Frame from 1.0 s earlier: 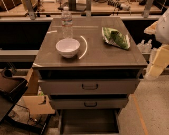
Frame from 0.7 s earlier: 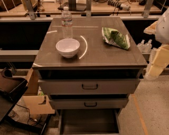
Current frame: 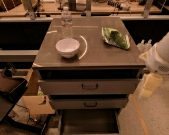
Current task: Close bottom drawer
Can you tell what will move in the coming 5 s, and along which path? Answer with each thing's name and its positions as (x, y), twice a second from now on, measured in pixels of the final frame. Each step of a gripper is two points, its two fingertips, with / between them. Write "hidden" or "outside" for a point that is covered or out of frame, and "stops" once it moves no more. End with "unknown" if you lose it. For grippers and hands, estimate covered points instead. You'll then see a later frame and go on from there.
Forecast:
robot gripper with yellow fingers: (139, 57)/(143, 96) (141, 77)/(142, 116) (142, 86)/(141, 125) (141, 95)/(140, 130) (140, 104)/(140, 134) (139, 111)/(140, 134) (137, 115)/(139, 134) (134, 118)/(136, 134) (129, 121)/(131, 134) (126, 129)/(127, 134) outside

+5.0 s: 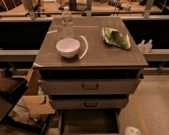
grey drawer with black handle: (89, 125) (89, 125) (89, 125) (89, 125) (89, 125) (89, 125) (89, 125) (89, 124) (89, 121) (89, 119) (88, 117)
robot gripper with yellow fingers: outside outside outside outside outside outside outside outside (97, 131)/(98, 134) (96, 126)/(97, 134) (95, 124)/(96, 134)

